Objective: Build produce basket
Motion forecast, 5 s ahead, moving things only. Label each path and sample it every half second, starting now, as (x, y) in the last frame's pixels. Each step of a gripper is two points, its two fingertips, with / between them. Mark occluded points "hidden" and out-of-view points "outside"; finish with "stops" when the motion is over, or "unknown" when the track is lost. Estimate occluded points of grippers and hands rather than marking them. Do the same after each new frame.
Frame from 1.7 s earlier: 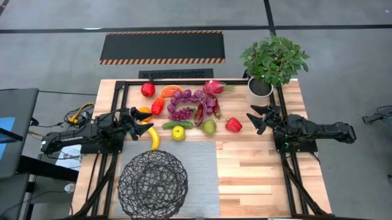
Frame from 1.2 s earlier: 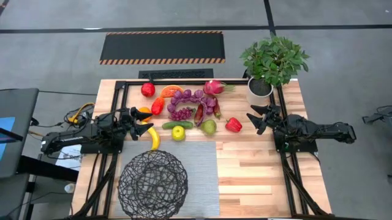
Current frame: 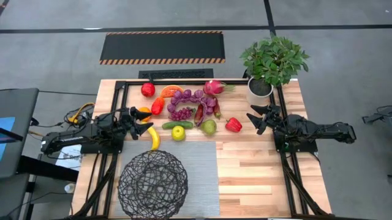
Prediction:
orange: (145, 114) (145, 114) (145, 114) (145, 114) (144, 114) (144, 114) (143, 114) (143, 112) (143, 111) (147, 107) (151, 125)
robot's left gripper: (152, 113)/(154, 122) (152, 113)/(153, 117) (149, 109)/(151, 111) (148, 106)/(149, 107) (146, 97)/(147, 97) (139, 108)/(152, 112) (137, 110)/(149, 114) (139, 113)/(150, 116) (141, 111)/(150, 114) (144, 109)/(152, 111) (147, 126)/(153, 129)

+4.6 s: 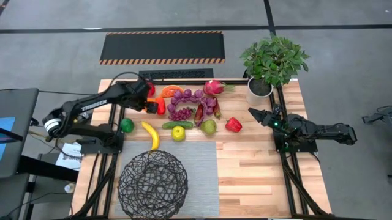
orange: (148, 105) (151, 130) (148, 165) (162, 164) (137, 136) (155, 168) (148, 168) (145, 170) (143, 172) stops
green lime: (127, 125) (127, 125) (137, 122) stops
robot's left gripper: (145, 109)/(153, 111) (145, 134)/(151, 137) (145, 166)/(147, 172) (162, 166)/(156, 169) (148, 144)/(130, 147) (150, 167)/(149, 175) (141, 165)/(143, 175) (142, 165)/(143, 176) (143, 166)/(144, 178) (140, 166)/(143, 181) (146, 141)/(155, 152)

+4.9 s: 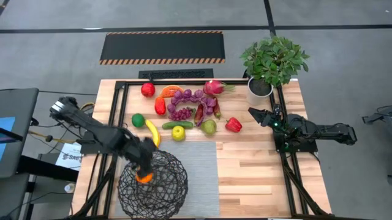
robot's left gripper: (145, 153)/(152, 167) (142, 107)/(156, 111) (140, 89)/(154, 91) (141, 89)/(154, 91) (141, 85)/(154, 87) (143, 87)/(155, 89) (142, 90)/(153, 92) (144, 93)/(150, 95) (147, 86)/(157, 89) (143, 86)/(157, 90) (143, 90)/(156, 92)

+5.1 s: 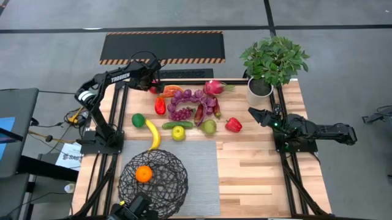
red pomegranate: (154, 87) (153, 89) (154, 87) (155, 88) (155, 88) (155, 89) (155, 88) (156, 88) (157, 88) (158, 87) (177, 84)
robot's left gripper: (144, 90)/(156, 92) (151, 79)/(162, 81) (146, 80)/(159, 82) (149, 81)/(162, 84) (148, 84)/(161, 88) (148, 89)/(161, 93) (150, 87)/(162, 89) (149, 88)/(161, 91) (150, 90)/(158, 92) (152, 88)/(160, 91) (170, 84)/(177, 88)

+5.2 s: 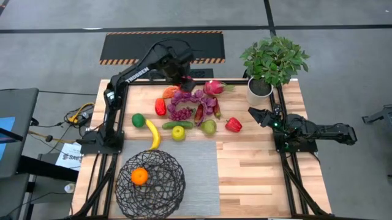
red pomegranate: (185, 83) (205, 94) (194, 101) (176, 131) (159, 158) (176, 151) (164, 151) (161, 156) hidden hidden hidden
robot's left gripper: (180, 87)/(187, 91) (196, 97)/(202, 102) (189, 103)/(186, 113) (178, 128)/(167, 145) (167, 151)/(151, 167) (172, 149)/(166, 161) (156, 150)/(161, 159) (148, 159)/(155, 167) (148, 169)/(154, 178) (146, 170)/(151, 179) (149, 168)/(156, 180)

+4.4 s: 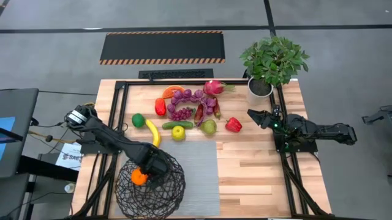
red-orange mango: (160, 107) (160, 107) (160, 107) (160, 107) (160, 107) (161, 107) (162, 106) (163, 106) (165, 105) (174, 97) (186, 88)
robot's left gripper: (147, 170)/(152, 179) (147, 168)/(154, 179) (153, 145)/(161, 155) (151, 104)/(163, 109) (150, 101)/(162, 101) (156, 106)/(168, 105) (156, 110)/(168, 109) (159, 110)/(165, 110) (162, 110)/(168, 110) (169, 104)/(175, 102) (186, 94)/(188, 94)

